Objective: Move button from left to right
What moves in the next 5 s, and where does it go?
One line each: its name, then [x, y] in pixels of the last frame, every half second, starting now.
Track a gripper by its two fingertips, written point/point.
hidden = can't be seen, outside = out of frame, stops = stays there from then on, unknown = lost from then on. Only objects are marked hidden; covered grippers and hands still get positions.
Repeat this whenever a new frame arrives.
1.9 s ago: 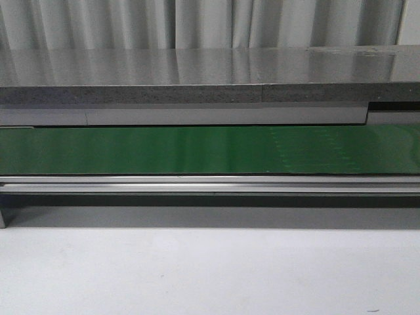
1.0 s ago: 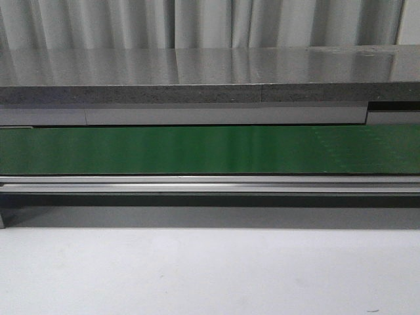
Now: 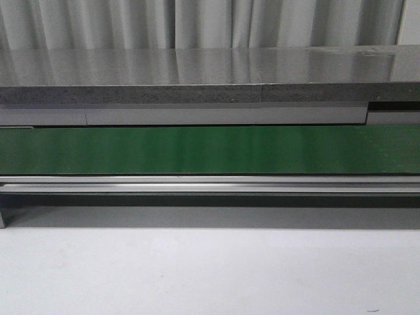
black push button with yellow cap: hidden hidden hidden hidden hidden hidden hidden hidden [3, 133] [9, 136] [21, 141]

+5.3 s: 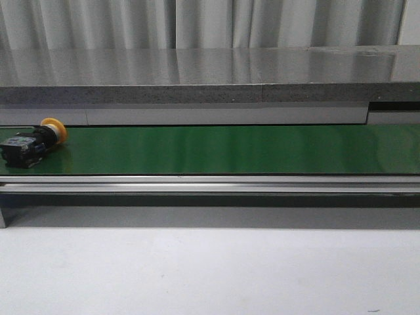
black push button with yellow cap: [33, 142] [60, 142] [87, 142] [116, 142] [144, 142] [173, 142] [199, 142] [228, 142] [258, 142] [288, 142] [315, 142]
robot's right gripper: outside outside outside outside outside outside outside outside [392, 79]/outside [302, 106]/[355, 115] [291, 143]/[340, 145]

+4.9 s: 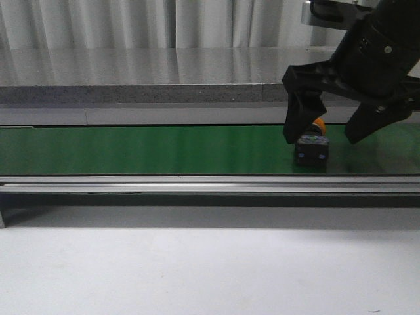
black push button with yellow cap: [311, 142] [334, 128] [356, 69] hidden hidden hidden hidden hidden hidden hidden hidden
robot's right gripper: [291, 138]/[340, 141] [303, 153]/[331, 153] [344, 70]/[373, 67] outside outside outside outside outside outside outside outside

